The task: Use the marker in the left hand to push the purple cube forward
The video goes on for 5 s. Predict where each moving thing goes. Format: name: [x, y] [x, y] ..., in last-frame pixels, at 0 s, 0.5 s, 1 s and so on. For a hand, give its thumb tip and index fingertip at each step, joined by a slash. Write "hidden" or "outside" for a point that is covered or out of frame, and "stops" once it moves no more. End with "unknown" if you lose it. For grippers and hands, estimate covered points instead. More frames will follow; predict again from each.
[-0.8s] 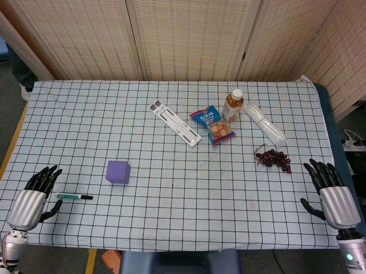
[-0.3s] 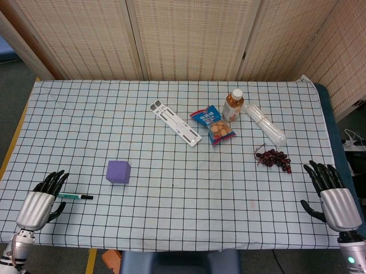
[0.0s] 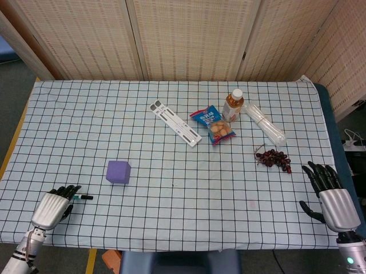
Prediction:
green marker with black cap: [75, 196] [75, 196] [75, 196] [75, 195] [72, 192] [70, 185] [85, 179] [96, 172] [104, 168] [113, 167] [128, 168]
purple cube: [118, 172] [118, 172] [118, 172] [118, 172] [118, 172] [118, 172] [120, 172] [124, 170] [132, 168] [140, 167] [154, 167]
left robot hand: [71, 205]/[80, 187] [78, 204]/[88, 188] [76, 200]/[81, 187] [73, 197]/[75, 186] [71, 194]/[72, 185] [66, 190]/[69, 178] [82, 182]/[86, 172] [93, 175]/[98, 165] [101, 171]/[106, 161] [110, 170]/[115, 160] [125, 171]/[131, 162]
right robot hand: [301, 202]/[303, 167] [297, 205]/[298, 170] [296, 207]/[295, 171] [295, 208]/[293, 172] [294, 209]/[293, 173] [293, 209]/[292, 173] [291, 211]/[289, 175] [290, 212]/[288, 176] [291, 211]/[288, 175] [292, 211]/[289, 175] [294, 209]/[292, 173]

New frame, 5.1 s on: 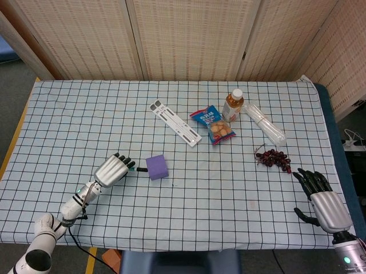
green marker with black cap: [131, 168] [141, 166] [148, 160] [155, 158] [165, 158] [173, 158] [174, 158] [128, 168] [117, 174] [110, 178] [110, 178]
purple cube: [157, 167] [167, 164] [174, 159] [182, 157] [191, 156] [200, 156] stops
left robot hand: [128, 172]/[134, 163] [138, 169]/[145, 160] [146, 163]/[152, 154] [153, 160]/[159, 151] [163, 160]/[169, 151] [172, 160]/[177, 151] [172, 160]/[178, 151] [126, 172]/[130, 162] [112, 181]/[121, 164] [93, 190]/[102, 167] [79, 197]/[81, 168]
right robot hand: [295, 209]/[293, 173] [298, 207]/[297, 171] [302, 204]/[303, 167] [306, 201]/[308, 165] [310, 199]/[313, 163] [313, 199]/[317, 162] [312, 198]/[316, 162] [301, 203]/[302, 167] [297, 205]/[297, 169] [295, 207]/[293, 171] [294, 208]/[292, 172]

